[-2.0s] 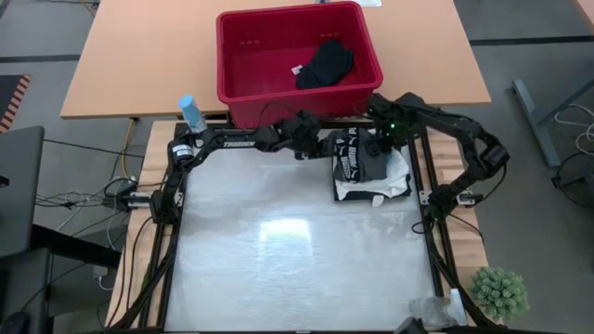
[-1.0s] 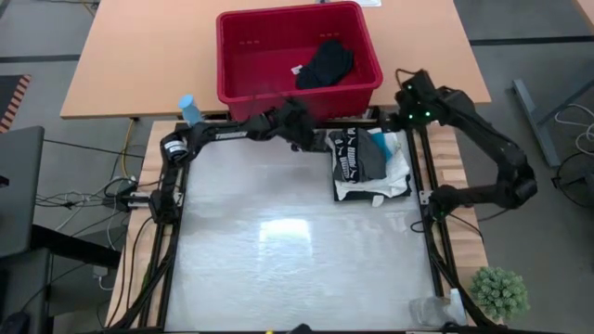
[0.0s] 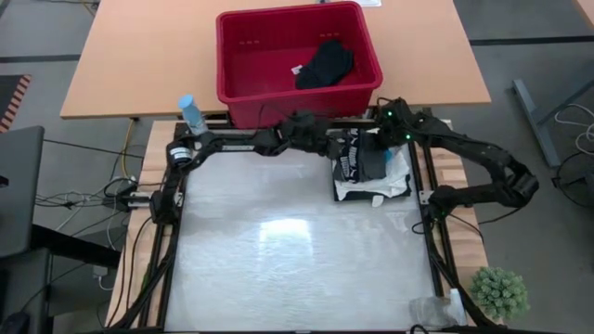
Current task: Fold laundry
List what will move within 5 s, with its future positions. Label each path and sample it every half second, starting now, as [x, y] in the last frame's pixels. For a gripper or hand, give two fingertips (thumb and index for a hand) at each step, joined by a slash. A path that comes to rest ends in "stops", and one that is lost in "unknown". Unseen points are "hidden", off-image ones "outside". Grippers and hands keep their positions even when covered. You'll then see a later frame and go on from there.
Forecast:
navy boxer shorts: [326, 67] [326, 67] [326, 67] [326, 67] [326, 67] [327, 69] [328, 71] [329, 73] [330, 75] [335, 83] [335, 83]
hand on the left: outside outside outside outside [277, 321]/[259, 307] [272, 318]/[256, 303] [268, 314]/[252, 300] [264, 311]/[249, 296] [263, 307]/[248, 293] [263, 308]/[249, 294] [265, 312]/[251, 297]
hand on the right: outside outside outside outside [377, 289]/[394, 274] [369, 274]/[386, 260] [361, 260]/[378, 246] [353, 246]/[369, 233] [354, 283]/[368, 260] [349, 265]/[366, 241] [354, 258]/[370, 241]
robot's left gripper: [350, 148]/[350, 148] [352, 159]/[352, 159] [350, 148]/[350, 148] [341, 106]/[342, 106] [299, 56]/[303, 57] [282, 63]/[286, 64] [281, 62]/[285, 63] [282, 75]/[286, 77] [278, 79]/[283, 81] [279, 80]/[283, 82] [280, 85]/[285, 86]
robot's right gripper: [361, 145]/[362, 145] [362, 150]/[362, 150] [360, 137]/[361, 137] [366, 105]/[367, 104] [341, 56]/[342, 56] [339, 88]/[340, 88] [333, 53]/[335, 52] [331, 45]/[333, 43] [323, 85]/[325, 83] [319, 78]/[320, 75] [329, 68]/[338, 61]

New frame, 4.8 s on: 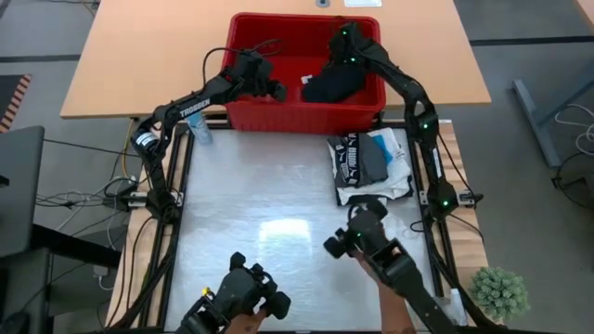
navy boxer shorts: [335, 83] [335, 83] [334, 83] [337, 77] [329, 91] [312, 121] [295, 152] [277, 199] [259, 251] [262, 252] [265, 252]
hand on the right: [355, 253]/[371, 237] [352, 266]/[368, 247] [358, 270]/[374, 249] [363, 264]/[379, 245] outside outside outside outside outside outside outside
robot's left gripper: [280, 84]/[284, 86] [280, 85]/[284, 87] [279, 85]/[284, 87] [278, 84]/[282, 86] [276, 81]/[281, 83] [283, 61]/[287, 63] [251, 51]/[256, 54] [218, 96]/[220, 102] [226, 154]/[226, 163] [235, 199]/[236, 208] [235, 224]/[236, 232]
robot's right gripper: [329, 59]/[335, 54] [323, 87]/[331, 78] [332, 99]/[337, 94] [336, 82]/[337, 81] [337, 44]/[338, 44] [331, 43]/[332, 42] [301, 131]/[300, 130] [259, 188]/[259, 187] [261, 245]/[258, 236] [319, 235]/[319, 216] [350, 208]/[359, 187]

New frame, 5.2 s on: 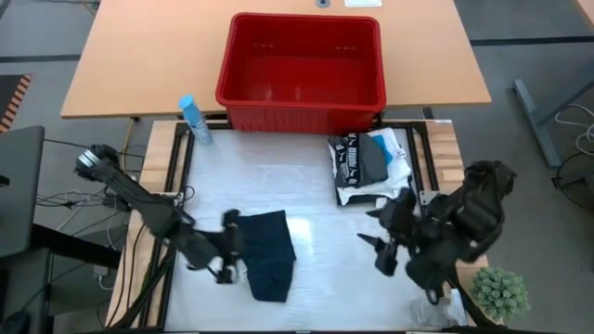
robot's left gripper: [254, 244]/[254, 252] [288, 287]/[286, 296] [286, 301]/[284, 309] [282, 303]/[281, 311] [284, 298]/[282, 306] [283, 296]/[283, 297] [284, 267]/[284, 267] [260, 271]/[260, 271] stops
robot's right gripper: [358, 231]/[367, 209] [387, 249]/[394, 230] [398, 260]/[404, 241] [398, 260]/[404, 241] [397, 260]/[404, 241] [396, 260]/[403, 241] [374, 248]/[382, 230] [325, 262]/[328, 241] [296, 290]/[294, 271] [290, 280]/[289, 261] [290, 275]/[290, 257]

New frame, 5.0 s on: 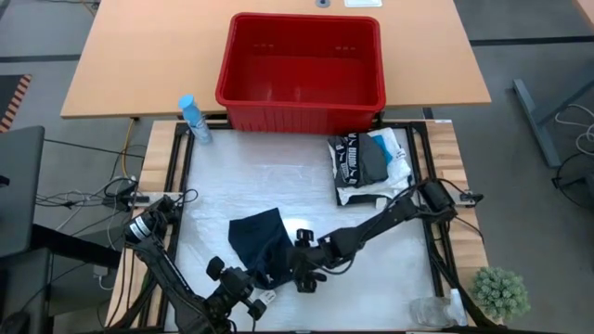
navy boxer shorts: [264, 249] [265, 250] [274, 243] [292, 208] [287, 170] [293, 197] [296, 230] [302, 243] [303, 252] stops
robot's left gripper: [258, 268]/[258, 268] [258, 268]/[258, 268] [265, 252]/[265, 252] [275, 184]/[275, 184] [262, 134]/[262, 134] [263, 201]/[263, 201] [270, 257]/[270, 257] [266, 271]/[267, 272] [258, 276]/[263, 284] [242, 283]/[246, 293] [248, 257]/[255, 260]
robot's right gripper: [290, 275]/[290, 257] [294, 283]/[293, 268] [304, 260]/[304, 258] [318, 188]/[319, 186] [323, 153]/[323, 152] [324, 208]/[325, 207] [324, 258]/[325, 256] [328, 282]/[329, 277] [337, 301]/[337, 285] [330, 288]/[330, 271] [311, 249]/[314, 234]

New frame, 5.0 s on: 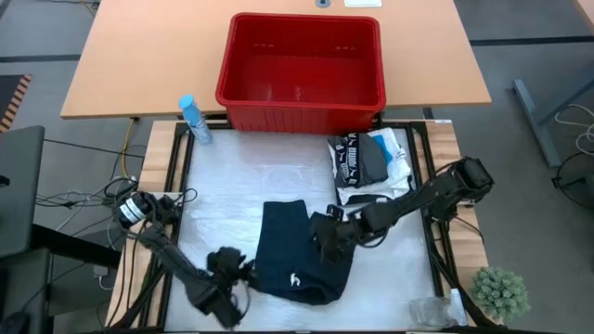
navy boxer shorts: [303, 253] [303, 253] [303, 253] [303, 253] [303, 253] [302, 251] [295, 249] [280, 231] [277, 225] stops
robot's left gripper: [248, 257]/[255, 260] [259, 214]/[268, 220] [248, 197]/[255, 199] [257, 205]/[264, 207] [270, 207]/[277, 210] [275, 207]/[275, 207] [266, 206]/[266, 206] [250, 193]/[251, 193] [245, 187]/[245, 187] stops
robot's right gripper: [311, 249]/[314, 234] [318, 246]/[322, 231] [324, 250]/[330, 236] [322, 244]/[329, 231] [322, 244]/[328, 231] [326, 248]/[333, 234] [330, 247]/[341, 238] [303, 219]/[312, 210] [288, 233]/[291, 218] [253, 269]/[251, 253] [241, 277]/[239, 261]

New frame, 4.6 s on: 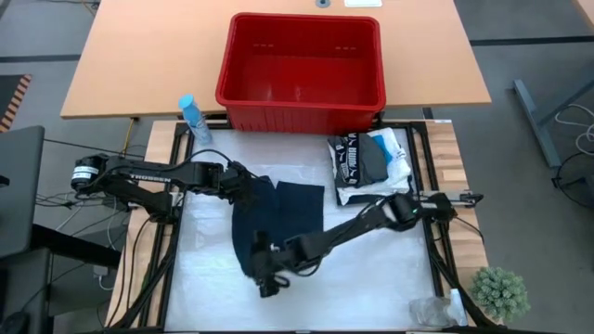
navy boxer shorts: [277, 225] [278, 224] [279, 222] [282, 221] [288, 228] [291, 239] [295, 245] [299, 251] [302, 260] stops
robot's left gripper: [245, 189]/[245, 189] [245, 189]/[245, 189] [245, 188]/[245, 188] [245, 189]/[245, 189] [250, 197]/[250, 197] [258, 200]/[258, 200] [268, 196]/[268, 196] [280, 202]/[280, 202] [295, 213]/[295, 213] [301, 228]/[301, 228] [303, 231]/[303, 233]
robot's right gripper: [247, 275]/[244, 258] [244, 278]/[242, 262] [249, 262]/[251, 250] [254, 268]/[254, 267] [262, 277]/[262, 277] [262, 289]/[263, 289] [264, 285]/[264, 285] [275, 289]/[275, 289] [278, 294]/[279, 294] stops

